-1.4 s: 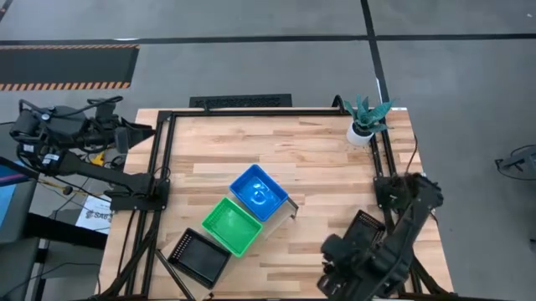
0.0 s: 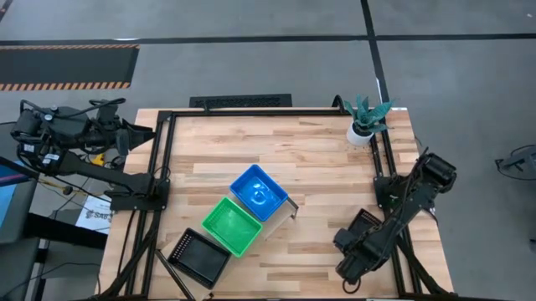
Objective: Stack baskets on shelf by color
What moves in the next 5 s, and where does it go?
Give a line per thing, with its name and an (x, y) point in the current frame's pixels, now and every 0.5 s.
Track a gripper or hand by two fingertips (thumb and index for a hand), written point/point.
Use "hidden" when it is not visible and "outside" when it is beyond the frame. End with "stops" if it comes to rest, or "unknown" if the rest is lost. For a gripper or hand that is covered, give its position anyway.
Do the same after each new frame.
black plastic basket: (358, 235) (325, 234) (277, 228) (223, 235) (202, 248) (202, 252) (206, 245) (204, 248) (198, 258) stops
passerby's hand: outside outside outside outside outside outside (508, 195)/(495, 208) (457, 117)/(446, 127) (389, 14)/(382, 19) outside outside
robot's left gripper: (153, 130)/(157, 134) (154, 132)/(157, 136) (154, 132)/(157, 136) (154, 132)/(157, 136) (154, 132)/(157, 136) (154, 132)/(157, 136) (154, 132)/(157, 136) (154, 132)/(157, 136) (154, 131)/(158, 136) (155, 123)/(159, 129) (159, 138)/(157, 149)
robot's right gripper: (354, 255)/(356, 252) (330, 256)/(330, 256) (306, 247)/(306, 246) (247, 259)/(247, 258) (226, 267)/(226, 267) (228, 265)/(228, 264) (228, 264)/(228, 262) (232, 262)/(227, 255) (232, 243)/(231, 231) (312, 189)/(311, 174) (329, 165)/(329, 154)

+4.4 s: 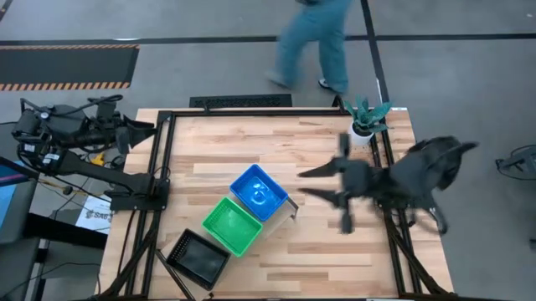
robot's left gripper: (155, 126)/(159, 130) (156, 131)/(155, 142) (177, 157)/(175, 166) (203, 184)/(199, 194) (210, 185)/(206, 195) stops
robot's right gripper: (295, 193)/(295, 178) (326, 165)/(326, 154) (345, 166)/(344, 158) (339, 180)/(337, 173) (334, 186)/(333, 179) (332, 191)/(331, 183) stops

